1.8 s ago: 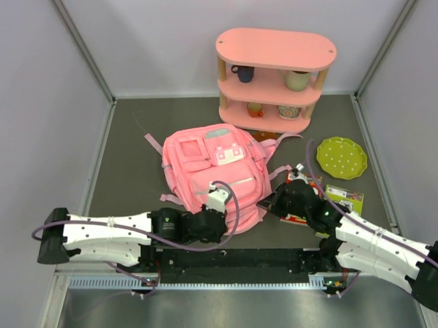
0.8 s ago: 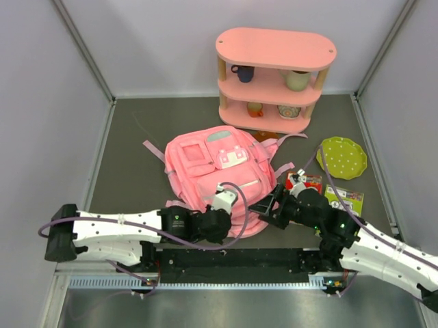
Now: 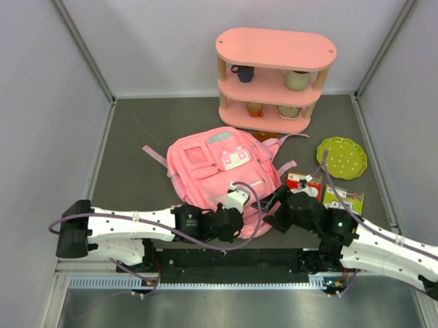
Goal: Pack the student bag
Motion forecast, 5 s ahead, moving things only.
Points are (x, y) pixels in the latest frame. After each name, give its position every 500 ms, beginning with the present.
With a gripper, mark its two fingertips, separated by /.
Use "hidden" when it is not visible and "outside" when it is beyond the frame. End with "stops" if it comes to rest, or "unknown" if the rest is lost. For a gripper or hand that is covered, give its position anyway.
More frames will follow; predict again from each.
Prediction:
robot's left gripper: (235, 227)/(235, 227) (244, 225)/(244, 225) (246, 228)/(246, 228) (246, 229)/(246, 229) (229, 229)/(229, 229) (230, 225)/(230, 225) (236, 227)/(236, 227) (246, 228)/(246, 228) stops
robot's right gripper: (253, 205)/(263, 218) (258, 209)/(268, 224) (251, 211)/(259, 223) (255, 220)/(255, 220) (258, 216)/(258, 216) (260, 208)/(260, 208) (257, 202)/(268, 213) (255, 213)/(263, 227) (254, 212)/(259, 222) (257, 205)/(263, 218) (249, 209)/(256, 222)

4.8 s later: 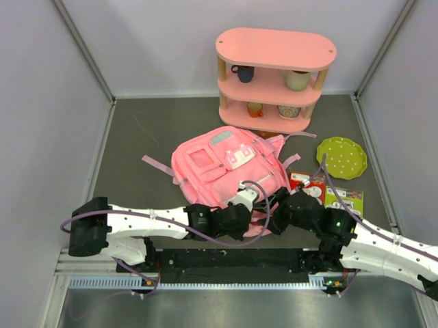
pink backpack: (229, 177) (230, 176) (231, 174) (231, 173) (230, 173) (221, 172) (217, 175) (223, 173) (229, 171) (232, 171) (234, 172)
robot's left gripper: (247, 227)/(247, 227) (246, 227)/(246, 227) (246, 225)/(246, 225) (241, 220)/(241, 220) (229, 218)/(229, 218) (189, 211)/(189, 211) (197, 214)/(197, 214) (218, 216)/(218, 216) (225, 211)/(225, 211) (230, 210)/(230, 210) (234, 212)/(234, 212)
robot's right gripper: (250, 207)/(257, 220) (246, 212)/(252, 224) (248, 216)/(249, 216) (253, 206)/(253, 206) (256, 204)/(256, 204) (262, 197)/(262, 197) (245, 198)/(250, 208) (241, 200)/(246, 211) (249, 201)/(254, 212) (250, 204)/(254, 213) (249, 198)/(252, 207)

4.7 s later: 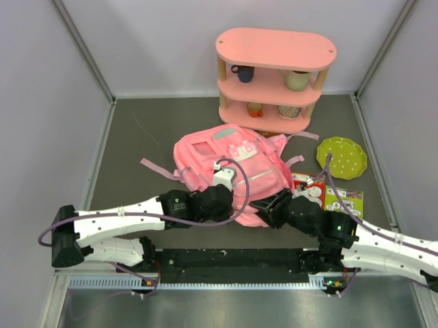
robot's left gripper: (232, 211)/(232, 211) (234, 213)/(234, 213) (229, 209)/(229, 209) (226, 208)/(226, 208) (223, 209)/(225, 211) (229, 214)/(229, 214) (230, 218)/(230, 218) (230, 216)/(230, 216) (221, 204)/(221, 204) (209, 208)/(209, 208) (194, 207)/(194, 206)
robot's right gripper: (251, 203)/(253, 209) (247, 200)/(250, 207) (254, 197)/(254, 197) (252, 197)/(252, 198) (250, 199)/(250, 199) (252, 204)/(252, 204) (253, 203)/(253, 203) (252, 202)/(252, 202) (249, 200)/(250, 200) (250, 202)/(250, 203) (248, 204)/(248, 204)

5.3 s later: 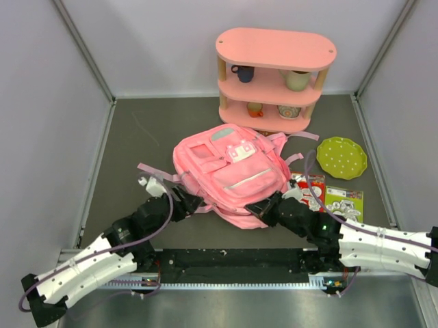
pink backpack: (232, 174) (232, 174) (232, 174) (232, 174) (232, 174) (232, 174) (230, 174) (220, 175) stops
robot's left gripper: (190, 204)/(202, 198) (197, 205)/(213, 209) (205, 201)/(217, 206) (214, 207)/(218, 209) (217, 209)/(217, 209) (201, 201)/(201, 201) (185, 196)/(204, 198) (160, 181)/(183, 180) (182, 185)/(205, 189) (251, 182)/(272, 189) (270, 190)/(290, 195)
robot's right gripper: (247, 206)/(247, 206) (246, 205)/(246, 205) (246, 204)/(246, 204) (247, 205)/(247, 205) (247, 205)/(247, 205) (247, 204)/(247, 204) (242, 199)/(242, 199) (210, 195)/(227, 196) (284, 178)/(303, 187) (309, 191)/(328, 207) (308, 195)/(326, 211)

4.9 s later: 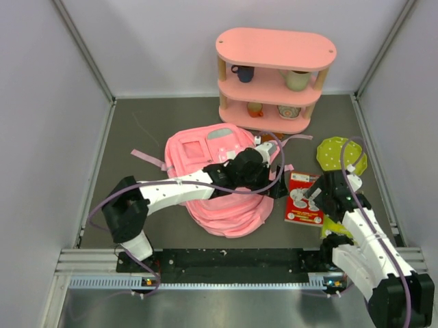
red book: (305, 198) (299, 196) (296, 195) (295, 195) (293, 194) (293, 192) (293, 191) (297, 181) (283, 176) (267, 175) (246, 173)
robot's left gripper: (268, 187)/(288, 193) (274, 191)/(294, 196) (275, 194)/(295, 198) (274, 196)/(294, 198) (271, 194)/(291, 194) (275, 195)/(292, 195) (276, 195)/(292, 195) (270, 190)/(289, 193) (256, 169)/(273, 172) (267, 169)/(272, 170) (230, 167)/(232, 167)
robot's right gripper: (308, 196)/(327, 212) (304, 191)/(321, 204) (298, 195)/(312, 206) (298, 194)/(311, 205) (297, 196)/(308, 205) (303, 200)/(307, 204) (302, 197)/(303, 198) (308, 189)/(309, 190) (293, 183)/(293, 183) (284, 186)/(284, 186) (284, 180)/(294, 186)

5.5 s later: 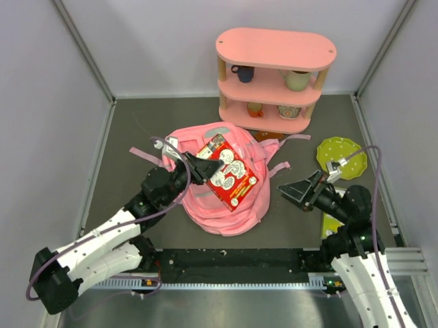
red book: (227, 172) (230, 169) (245, 172) (269, 177) (289, 182) (289, 183) (289, 184) (286, 189) (283, 194) (276, 200) (252, 208)
robot's left gripper: (220, 161)/(222, 161) (223, 157)/(225, 157) (224, 157)/(225, 157) (215, 173)/(230, 172) (221, 204)/(236, 220) (222, 220)/(229, 231) (225, 221)/(228, 227) (225, 217)/(225, 217) (216, 184)/(216, 184) (212, 162)/(212, 162) (211, 161)/(211, 161)
robot's right gripper: (278, 186)/(282, 193) (245, 187)/(252, 195) (242, 177)/(243, 178) (268, 180)/(269, 181) (295, 191)/(297, 192) (296, 193)/(297, 194) (295, 193)/(297, 194) (294, 195)/(295, 197) (293, 201)/(294, 202) (291, 211)/(291, 212) (260, 210)/(261, 211)

